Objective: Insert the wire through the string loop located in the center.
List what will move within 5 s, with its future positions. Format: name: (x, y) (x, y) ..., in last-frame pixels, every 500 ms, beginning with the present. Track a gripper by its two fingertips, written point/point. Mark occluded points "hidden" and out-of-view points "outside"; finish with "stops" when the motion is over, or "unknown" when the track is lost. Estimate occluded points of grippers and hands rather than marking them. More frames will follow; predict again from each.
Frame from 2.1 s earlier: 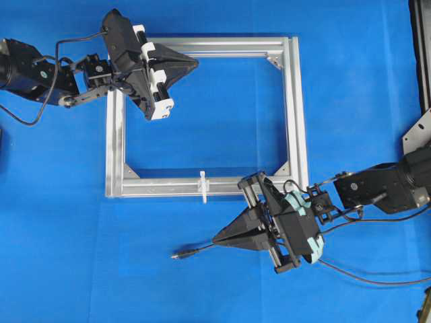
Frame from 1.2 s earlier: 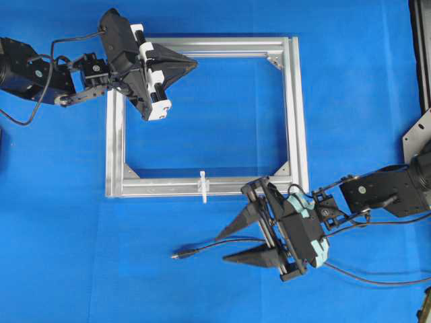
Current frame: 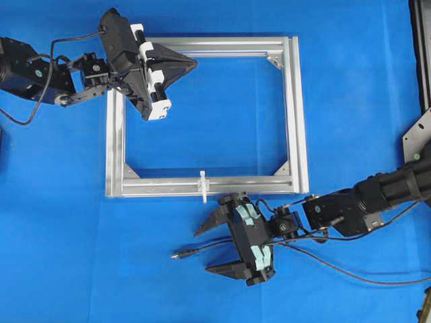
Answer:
black wire with plug: (303, 256) (303, 256) (304, 253) (304, 250) (304, 247) (304, 246) (304, 246) (304, 246) (308, 245) (315, 241) (329, 233)
robot's right gripper: (205, 273)/(195, 237) (207, 263)/(201, 239) (206, 248)/(206, 247) (205, 247)/(205, 246) (208, 247)/(208, 246) (208, 247)/(208, 246) (208, 247)/(208, 246) (209, 247)/(208, 246) (209, 247)/(208, 246) (221, 243)/(220, 242) (252, 232)/(252, 231)

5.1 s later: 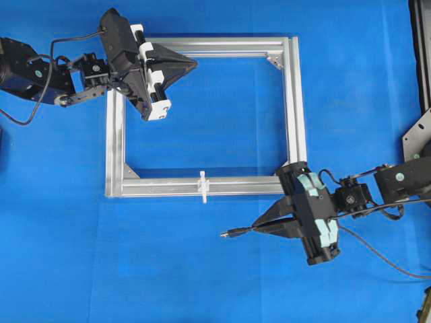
black wire with plug: (331, 231) (332, 215) (330, 198) (329, 194) (329, 194) (329, 194) (328, 194) (322, 196) (311, 201) (306, 205) (304, 206)
robot's right gripper: (256, 231)/(255, 230) (254, 220)/(254, 219) (249, 184)/(249, 183) (248, 183)/(248, 183) (248, 183)/(248, 182) (248, 184)/(248, 183) (248, 183)/(248, 183) (238, 188)/(238, 187) (218, 190)/(218, 189) (207, 191)/(207, 190) (205, 191)/(205, 190)

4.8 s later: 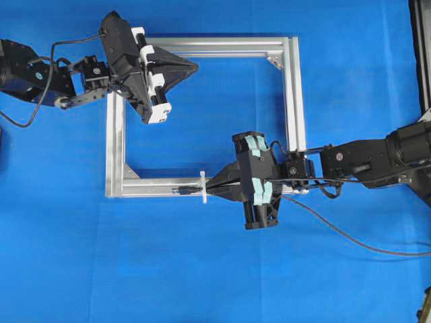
robot's left gripper: (193, 70)/(194, 73) (193, 72)/(194, 74) (185, 122)/(185, 125) (181, 177)/(180, 180) (178, 189)/(177, 193) (184, 177)/(177, 217) (186, 176)/(178, 220) (188, 178)/(182, 221) (188, 178)/(182, 221) (189, 178)/(182, 221) (186, 186)/(185, 197)

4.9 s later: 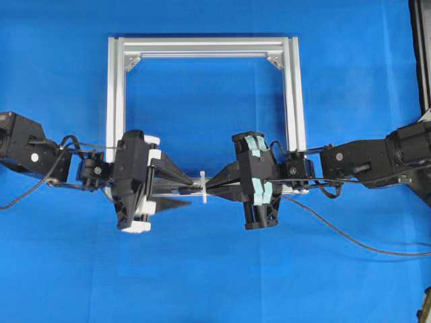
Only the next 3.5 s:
black wire with plug: (304, 206) (304, 206) (304, 206) (297, 210) (273, 221) (260, 225) stops
robot's left gripper: (186, 184)/(184, 206) (186, 187)/(185, 194) (186, 186)/(186, 193) (173, 184)/(173, 191) (123, 176)/(122, 183) (90, 179)/(89, 186) (86, 176)/(83, 190) (85, 163)/(77, 200)
robot's right gripper: (205, 191)/(205, 191) (205, 191)/(205, 190) (208, 216)/(205, 171) (213, 214)/(210, 171) stops

